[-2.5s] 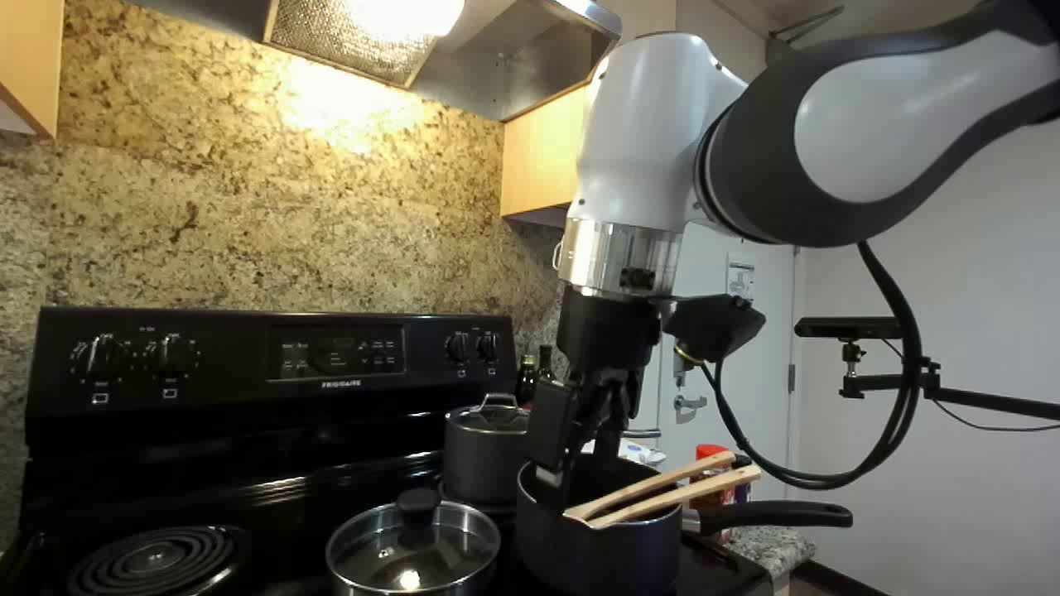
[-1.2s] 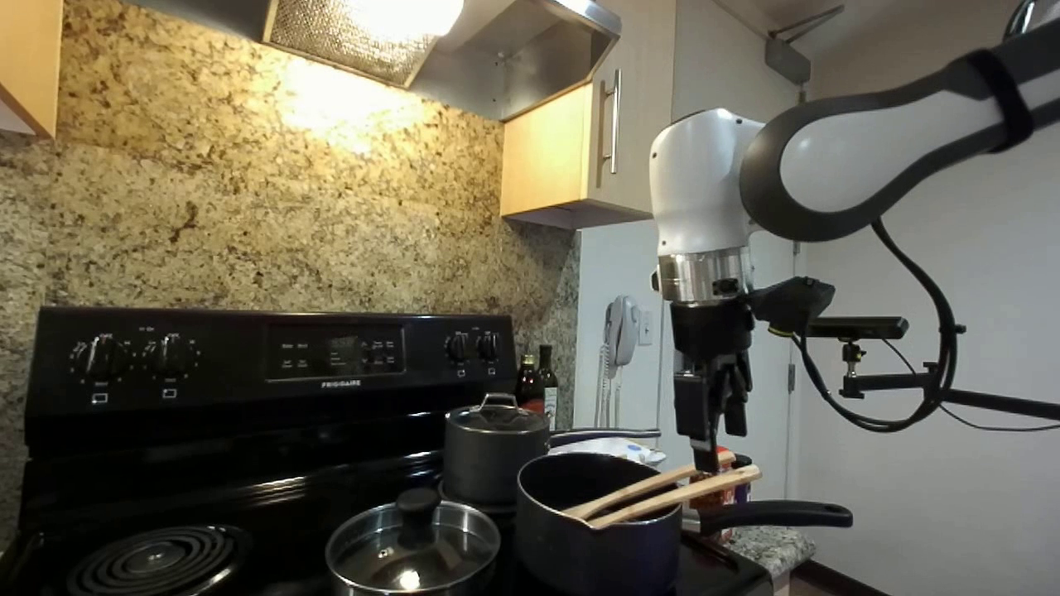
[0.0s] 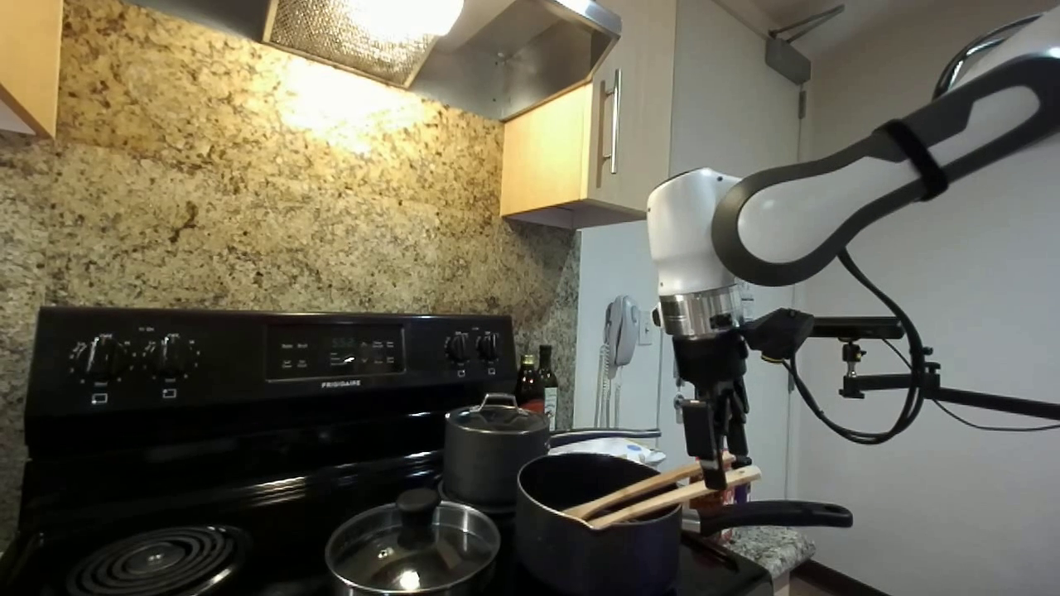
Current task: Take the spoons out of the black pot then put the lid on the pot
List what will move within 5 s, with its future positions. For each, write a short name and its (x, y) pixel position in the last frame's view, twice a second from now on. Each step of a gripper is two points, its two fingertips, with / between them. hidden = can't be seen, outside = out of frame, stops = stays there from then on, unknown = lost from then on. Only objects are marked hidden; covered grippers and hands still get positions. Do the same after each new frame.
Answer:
wooden spoon: (638, 488) (633, 490) (629, 492) (626, 489) (624, 478) (623, 466) (622, 455) (622, 442) (633, 434) (651, 434) (663, 425)
pale wooden spoon: (659, 502) (660, 501) (662, 500) (664, 496) (667, 483) (671, 470) (673, 458) (679, 443) (733, 495) (808, 584) hidden
gripper: (738, 454)/(717, 486) (730, 464)/(710, 496) (731, 481)/(714, 503) (728, 493)/(721, 503) (729, 488)/(721, 497) (732, 470)/(725, 479) (733, 458)/(726, 466) (735, 443)/(727, 450) (730, 438)/(721, 444) (722, 441)/(713, 446) (699, 436)/(689, 440)

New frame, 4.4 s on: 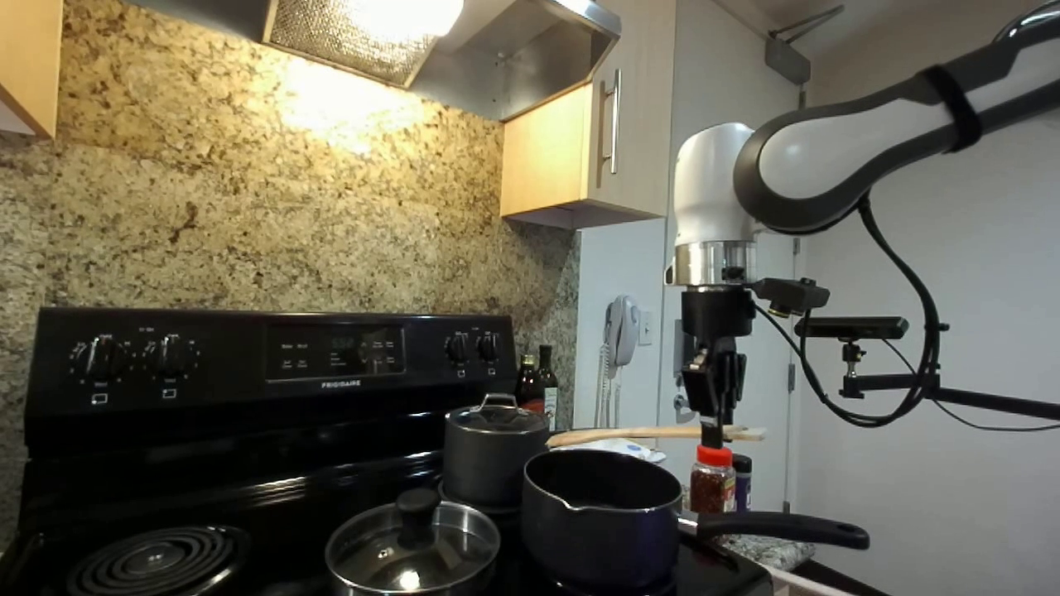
wooden spoon: (649, 435) (660, 427) (672, 418) (695, 416) (731, 424) (742, 441) (739, 474) (724, 493) (734, 524) (734, 538) (729, 544)
gripper: (722, 440)/(714, 446) (703, 438)/(693, 442) (688, 423)/(675, 423) (741, 441)/(724, 438) (774, 443)/(756, 439) (786, 467)/(767, 463) (791, 511)/(774, 510) (780, 530)/(764, 532) (786, 554)/(771, 558) (784, 561)/(771, 565) (771, 561)/(761, 567)

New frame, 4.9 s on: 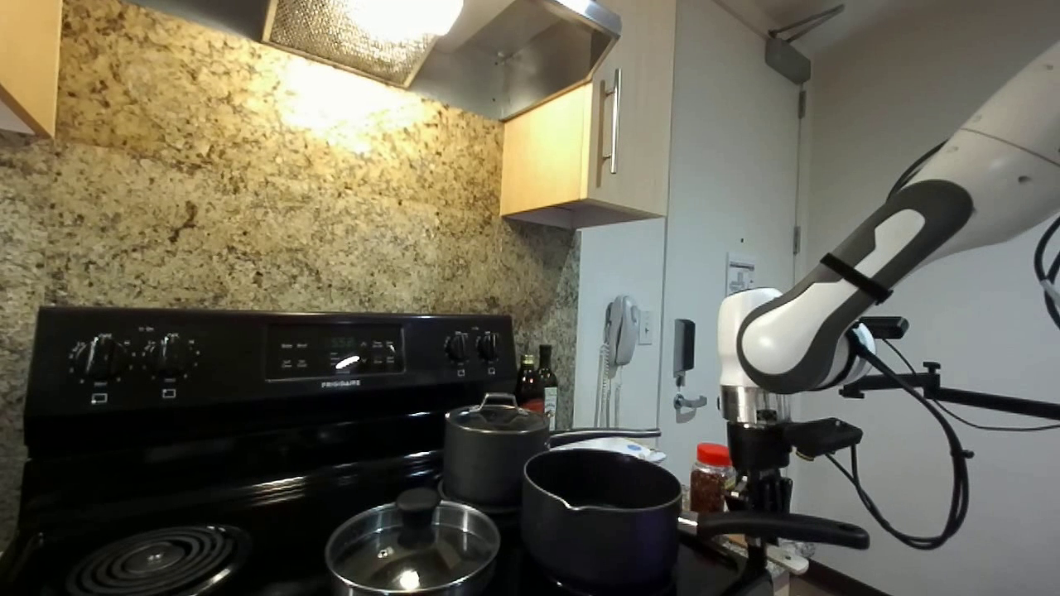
gripper: (770, 558)/(760, 564) (780, 581)/(769, 587) (776, 562)/(747, 573) (779, 511)/(737, 515) (784, 426)/(740, 428) (706, 376)/(668, 378) (626, 393)/(586, 398) (627, 387)/(587, 391) (559, 379)/(525, 388) (483, 418)/(455, 438) (438, 449)/(418, 475)

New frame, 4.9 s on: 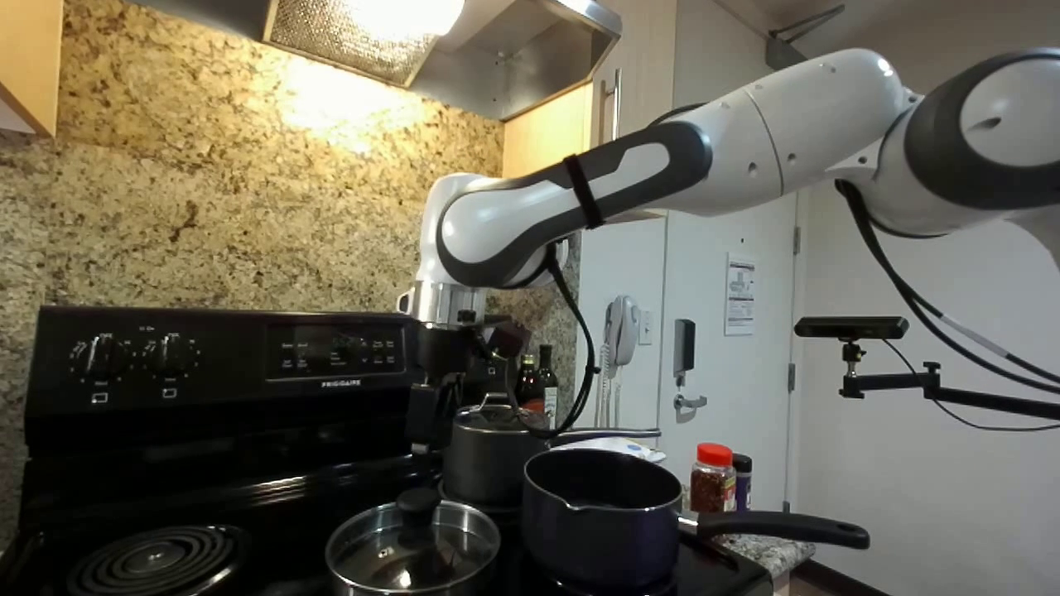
glass lid with black knob: (412, 553) (412, 553) (412, 553) (412, 553) (412, 543) (421, 489) (460, 419) (515, 411) (554, 430) (586, 447) (603, 454)
gripper: (443, 446)/(421, 471) (426, 470)/(414, 496) (423, 484)/(414, 511) (420, 506)/(413, 529) (418, 509)/(413, 528) (427, 449)/(422, 464) (466, 383)/(459, 391) (523, 376)/(509, 380) (564, 403)/(546, 407) (596, 412)/(574, 416) (612, 420)/(588, 423)

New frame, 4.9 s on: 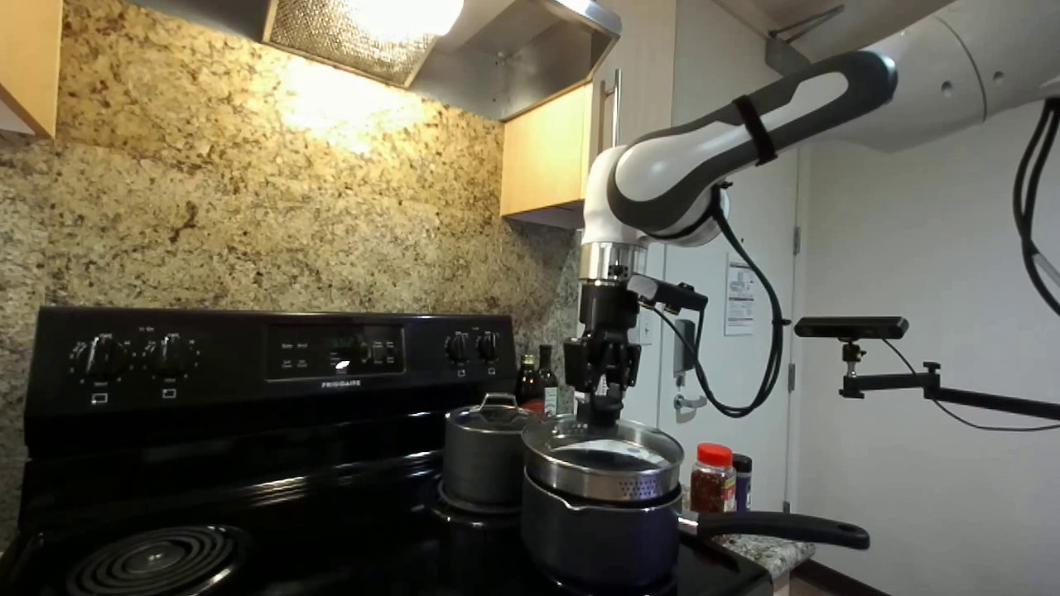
glass lid with black knob: (603, 454) (606, 460) (601, 460) (599, 462) (605, 469) (617, 475) (618, 477) (609, 474) (598, 472) stops
gripper: (611, 419)/(587, 422) (617, 427)/(591, 430) (609, 427)/(583, 430) (608, 430)/(583, 434) (618, 440)/(593, 444) (631, 449)/(606, 454) (631, 449)/(606, 455) (619, 449)/(596, 456) (605, 442)/(583, 449) (602, 429)/(570, 439) (586, 385)/(554, 390)

